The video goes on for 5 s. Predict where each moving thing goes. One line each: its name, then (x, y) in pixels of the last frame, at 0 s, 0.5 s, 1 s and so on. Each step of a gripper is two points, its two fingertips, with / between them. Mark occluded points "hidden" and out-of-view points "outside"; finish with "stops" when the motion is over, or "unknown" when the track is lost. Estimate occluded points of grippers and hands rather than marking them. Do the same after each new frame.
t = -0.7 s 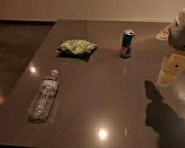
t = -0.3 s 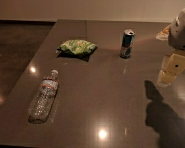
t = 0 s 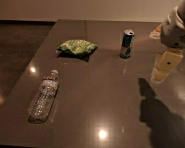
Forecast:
green chip bag: (77, 48) (77, 48) (77, 48) (77, 48) (77, 48) (77, 48) (77, 48) (76, 48) (76, 49) (75, 47) (73, 40)
robot gripper: (155, 82)/(151, 36) (133, 74)/(129, 32) (114, 67)/(112, 30) (99, 61)/(98, 29) (91, 61)/(91, 32) (86, 61)/(86, 36) (83, 61)/(84, 38) (82, 58)/(83, 42) (82, 54)/(83, 46) (82, 48)/(83, 45) (81, 40)/(82, 37)

